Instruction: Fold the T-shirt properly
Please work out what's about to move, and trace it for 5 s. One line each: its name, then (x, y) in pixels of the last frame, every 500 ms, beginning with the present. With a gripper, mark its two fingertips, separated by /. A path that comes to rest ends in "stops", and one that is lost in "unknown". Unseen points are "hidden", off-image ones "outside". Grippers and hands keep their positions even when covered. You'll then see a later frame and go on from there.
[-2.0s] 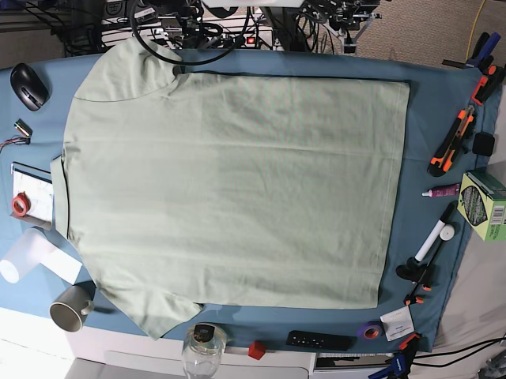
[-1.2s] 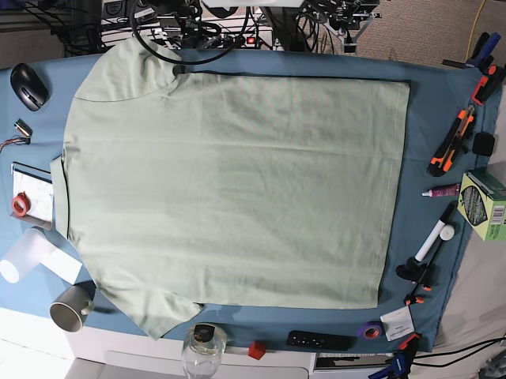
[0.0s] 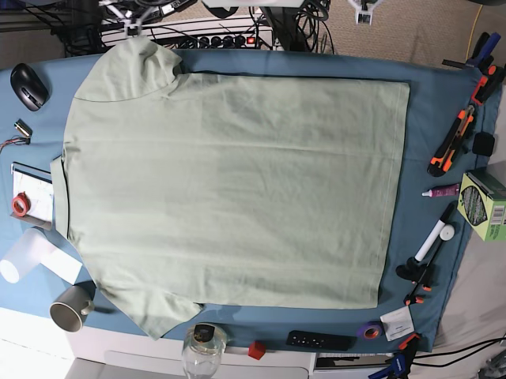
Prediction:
robot's left gripper: (358, 5)/(357, 5) (358, 12)/(357, 12) (358, 26)/(357, 26) (364, 39)/(364, 39) (364, 39)/(364, 39) (364, 39)/(364, 39) (356, 35)/(356, 35) (355, 36)/(354, 36) stops
robot's right gripper: (141, 11)/(140, 11) (134, 27)/(134, 27) (143, 71)/(142, 71) (111, 97)/(110, 97) (62, 84)/(61, 84) (73, 72)/(70, 70) (75, 74)/(69, 68) (77, 71)/(74, 64) (95, 80)/(92, 73) (106, 74)/(104, 68) (121, 76)/(120, 70)

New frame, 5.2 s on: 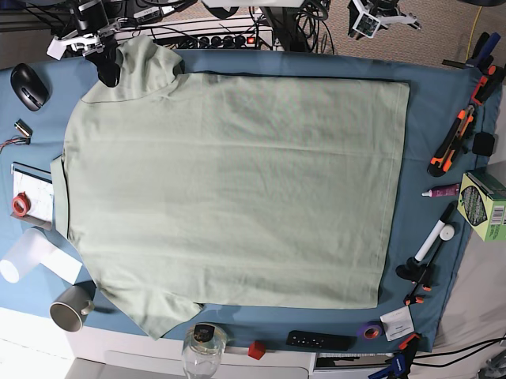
robot's left gripper: (357, 41)/(351, 38) (377, 60)/(365, 54) (411, 91)/(398, 88) (421, 97)/(410, 97) (449, 105)/(439, 106) (413, 93)/(403, 94) (411, 94)/(398, 95) (421, 98)/(402, 98) (408, 106)/(394, 108) (403, 98)/(390, 99) (395, 93)/(394, 93)
robot's right gripper: (127, 76)/(125, 70) (129, 71)/(128, 70) (129, 71)/(129, 70) (128, 71)/(127, 70) (128, 71)/(128, 70) (128, 71)/(127, 70) (128, 71)/(128, 70) (128, 71)/(128, 70) (128, 71)/(128, 70) (130, 63)/(130, 63) (130, 63)/(130, 63)

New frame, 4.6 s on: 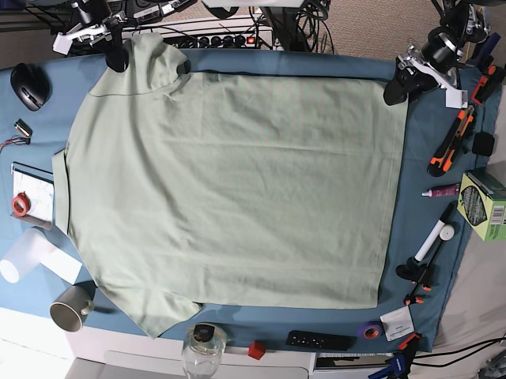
pale green T-shirt: (225, 186) (224, 181) (223, 175) (222, 168) (222, 160) (222, 152) (221, 146) (220, 145) (218, 152) (217, 162) (217, 171)
robot's left gripper: (402, 98)/(390, 99) (395, 93)/(394, 93) (389, 77)/(388, 77) (383, 50)/(382, 50) (382, 44)/(381, 44) (396, 45)/(395, 45) (396, 41)/(394, 41) (393, 37)/(392, 37) (392, 81)/(391, 81) (369, 137)/(368, 136) (383, 141)/(381, 141)
robot's right gripper: (130, 63)/(130, 63) (130, 63)/(130, 63) (120, 54)/(119, 54) (116, 36)/(115, 36) (105, 28)/(105, 28) (96, 24)/(96, 23) (97, 16)/(96, 16) (97, 13)/(96, 12) (106, 64)/(106, 64) (123, 129)/(122, 129) (112, 141)/(111, 141)

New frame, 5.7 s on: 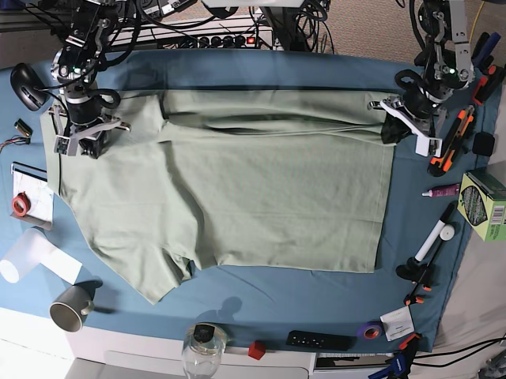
pale green T-shirt: (218, 182) (218, 182) (218, 182) (218, 182) (218, 182) (218, 182) (218, 182) (219, 182) (224, 179) (235, 169) (233, 160)
robot's left gripper: (389, 145)/(387, 145) (402, 147)/(381, 145) (444, 155)/(422, 153) (442, 139)/(420, 135) (446, 141)/(424, 137) (440, 115)/(419, 113) (427, 111)/(410, 114) (403, 111)/(388, 112) (406, 102)/(405, 102) (416, 89)/(414, 89) (417, 80)/(416, 80)
robot's right gripper: (101, 149)/(100, 149) (108, 149)/(90, 145) (59, 134)/(47, 124) (67, 110)/(58, 99) (72, 116)/(65, 104) (72, 113)/(72, 112) (74, 113)/(73, 112) (74, 113)/(73, 112) (82, 109)/(82, 108) (83, 88)/(83, 87) (82, 77)/(82, 76)

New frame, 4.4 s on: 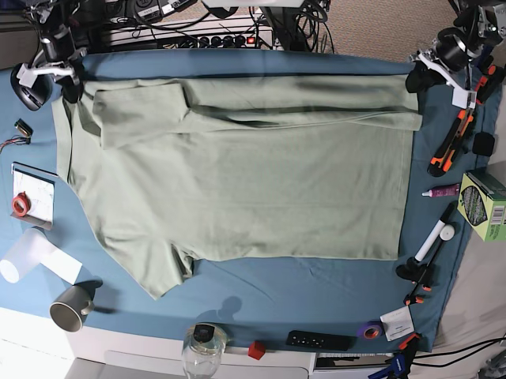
pale green T-shirt: (235, 171) (233, 161) (233, 156) stops
robot's left gripper: (415, 91)/(414, 91) (417, 80)/(415, 80) (422, 80)/(420, 80) (426, 81)/(414, 81) (427, 83)/(414, 82) (429, 90)/(414, 87) (446, 140)/(429, 135) (435, 193)/(417, 188) (417, 237)/(402, 238) (414, 242)/(403, 248) (387, 245)/(382, 247)
robot's right gripper: (83, 93)/(83, 92) (83, 77)/(82, 76) (80, 77)/(80, 76) (83, 80)/(77, 73) (83, 73)/(77, 66) (81, 63)/(69, 59) (59, 120)/(43, 117) (122, 182)/(105, 179) (152, 196)/(136, 193) (160, 198)/(144, 195) (162, 199)/(147, 196)

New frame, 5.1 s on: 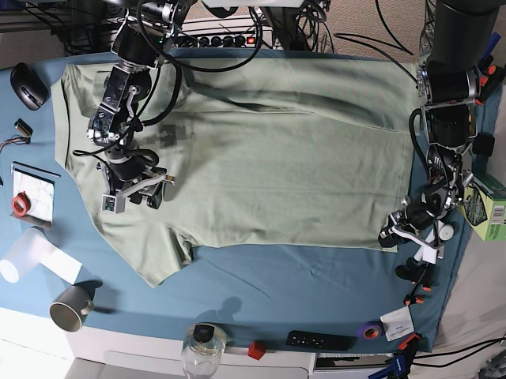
pale green T-shirt: (233, 156) (233, 156) (233, 156) (233, 156) (233, 156) (234, 155) (235, 154) (236, 151) (235, 144) (236, 124) (236, 116)
robot's left gripper: (385, 245)/(385, 245) (387, 244)/(386, 244) (386, 244)/(385, 245) (383, 244)/(382, 245) (380, 243)/(379, 243) (379, 245)/(378, 245) (390, 248)/(389, 248) (388, 230)/(388, 230) (395, 222)/(395, 222) (411, 200)/(411, 199) (409, 177)/(409, 177)
robot's right gripper: (162, 199)/(147, 196) (131, 232)/(116, 229) (98, 226)/(84, 221) (120, 229)/(107, 224) (119, 222)/(110, 219) (120, 221)/(119, 220) (130, 224)/(129, 223) (131, 198)/(130, 199) (133, 167)/(131, 167) (97, 140)/(96, 141) (92, 122)/(91, 122)

